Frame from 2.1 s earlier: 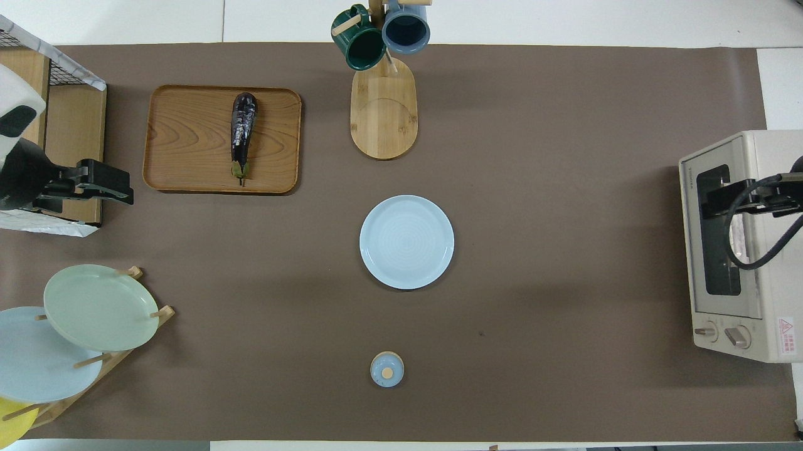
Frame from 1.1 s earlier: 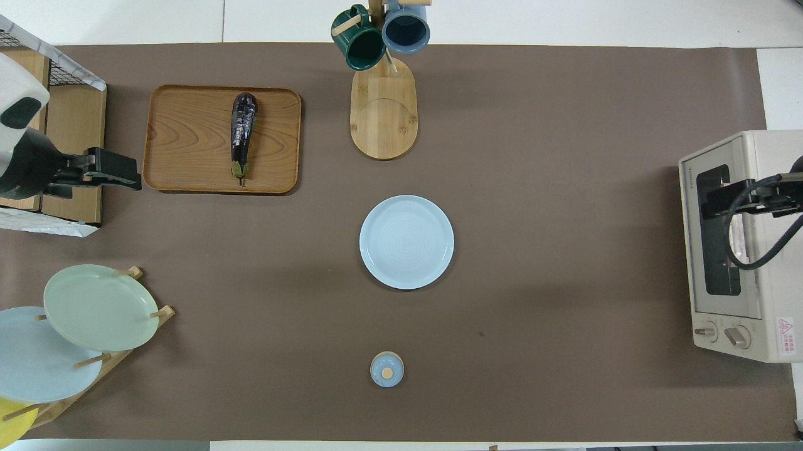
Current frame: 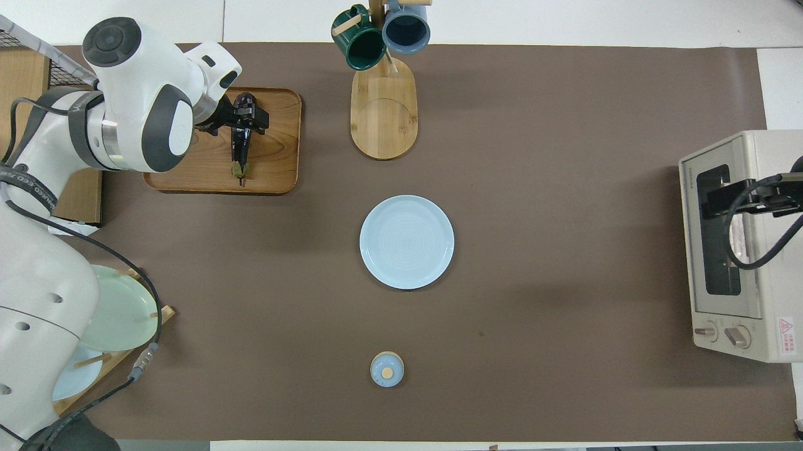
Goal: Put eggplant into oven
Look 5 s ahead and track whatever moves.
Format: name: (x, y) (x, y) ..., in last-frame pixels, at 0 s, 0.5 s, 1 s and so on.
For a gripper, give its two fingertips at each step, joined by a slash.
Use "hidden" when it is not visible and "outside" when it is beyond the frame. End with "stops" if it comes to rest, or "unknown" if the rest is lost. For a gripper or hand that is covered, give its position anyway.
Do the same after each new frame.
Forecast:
purple eggplant: (242, 135) (242, 135) (243, 134) (243, 133) (250, 156) (348, 215) (410, 241) (418, 242) stops
oven door with glass window: (720, 229) (720, 229) (720, 229) (720, 229) (720, 229) (720, 229) (720, 229) (720, 229) (716, 229) (710, 229) (689, 231)
robot's left gripper: (259, 126)/(215, 128) (264, 137)/(222, 137) (261, 139)/(228, 139) (253, 139)/(237, 139) (259, 160)/(239, 163) (366, 218)/(348, 221) (415, 240)/(398, 243) (420, 245)/(404, 247) (426, 243)/(392, 249) (351, 200)/(303, 209) (209, 169)/(155, 174)
robot's right gripper: (774, 209)/(708, 211) (774, 209)/(708, 211) (773, 209)/(708, 211) (765, 200)/(704, 202) (718, 212)/(710, 213) (727, 220)/(727, 220) (736, 222)/(735, 222) (736, 225)/(735, 225) (733, 225)/(733, 225) (711, 225)/(710, 225) (657, 226)/(657, 226)

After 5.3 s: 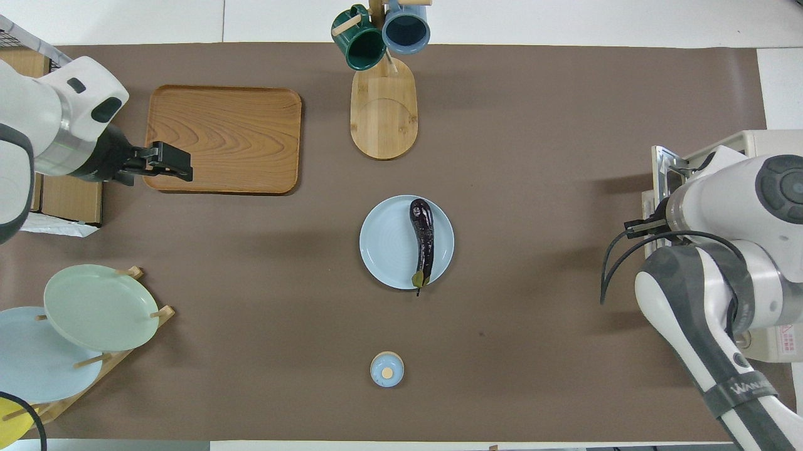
purple eggplant: (424, 243) (424, 243) (424, 243) (424, 243) (424, 243) (424, 243) (424, 243) (424, 243) (440, 243) (488, 227) (590, 229)
light blue plate: (406, 242) (406, 242) (406, 242) (406, 242) (406, 242) (406, 242) (406, 242) (406, 242) (421, 243) (472, 228) (579, 230)
oven door with glass window: (676, 232) (657, 235) stops
robot's left gripper: (167, 181)/(109, 186) (162, 212)/(101, 215) (161, 215)/(98, 214) (157, 203)/(92, 202) (157, 206)/(92, 206) (154, 207)/(89, 207) (155, 208)/(90, 208) (155, 208)/(91, 208) (156, 209)/(92, 208) (150, 208)/(85, 208) (149, 208)/(85, 208)
robot's right gripper: (624, 228)/(623, 228) (600, 231)/(599, 231) (570, 217)/(566, 217) (521, 198)/(487, 203) (399, 227)/(349, 227) (371, 235)/(331, 235) (374, 246)/(347, 247) (374, 254)/(356, 255) (378, 251)/(375, 252) (414, 239)/(413, 239) (516, 224)/(515, 224)

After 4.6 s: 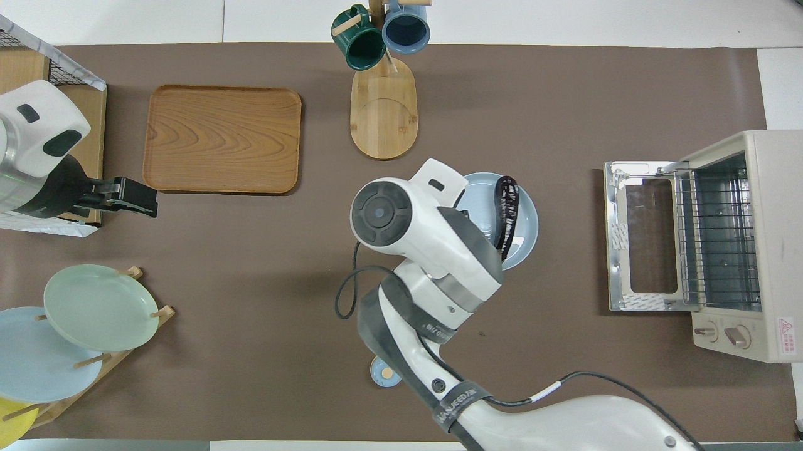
purple eggplant: (504, 220) (620, 232) hidden hidden hidden hidden hidden hidden (721, 236) stops
light blue plate: (489, 222) (611, 232) (690, 232) hidden (715, 234) (716, 235) hidden (720, 237) stops
robot's right gripper: (439, 228)/(438, 228) (540, 230)/(539, 230) (610, 236)/(609, 236) (652, 233)/(651, 233) (664, 237)/(662, 238) (684, 242)/(672, 245) (676, 229)/(653, 235) (600, 216)/(600, 216) (585, 222)/(585, 222) (585, 230)/(584, 230) (596, 235)/(596, 235)

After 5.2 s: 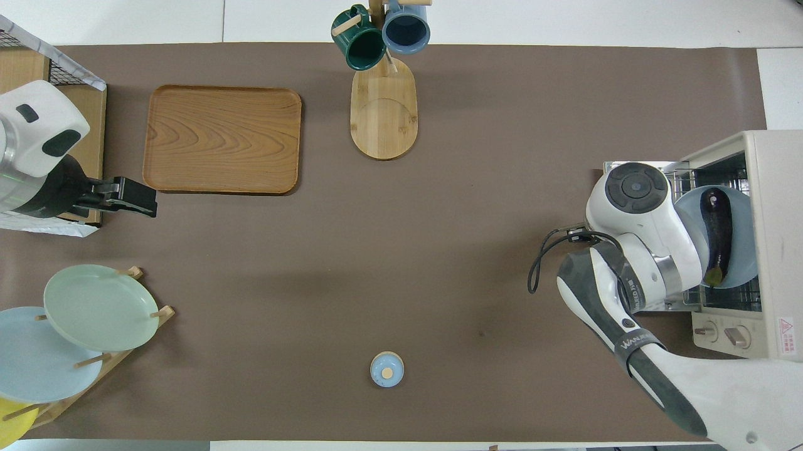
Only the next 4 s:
oven door with glass window: (652, 236) (667, 233) (720, 229) stops
robot's right gripper: (600, 236)/(600, 237) (634, 228)/(633, 228) (730, 224)/(730, 224) (737, 219)/(727, 221) (759, 209)/(710, 216) (769, 213)/(703, 222) (768, 209)/(703, 219) (766, 211)/(701, 221) (777, 218)/(712, 226)

